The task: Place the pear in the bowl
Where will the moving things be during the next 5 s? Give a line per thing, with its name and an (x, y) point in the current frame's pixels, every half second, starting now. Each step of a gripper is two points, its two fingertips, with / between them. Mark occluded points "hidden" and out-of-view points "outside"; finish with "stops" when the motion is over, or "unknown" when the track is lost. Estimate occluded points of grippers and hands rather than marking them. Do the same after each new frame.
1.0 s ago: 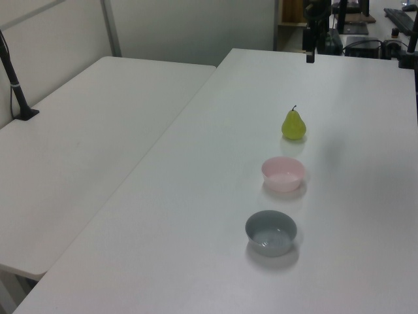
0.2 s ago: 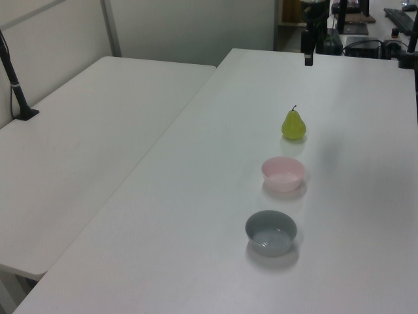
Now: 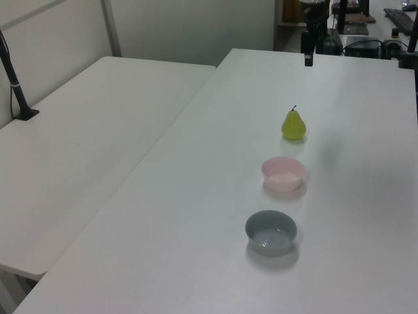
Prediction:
green pear: (294, 126) (294, 126) (294, 126) (294, 126) (294, 125) (292, 119) (286, 106) (281, 121) (279, 152) (277, 166) (278, 170)
gripper: (320, 54)/(310, 66) (311, 54)/(300, 65) (308, 68)/(299, 80) (299, 101)/(294, 114) (297, 121)/(293, 136) (294, 107)/(290, 119) (294, 77)/(290, 89) (278, 125)/(276, 141) (277, 148)/(276, 166) (278, 159)/(276, 179) (274, 150)/(272, 171)

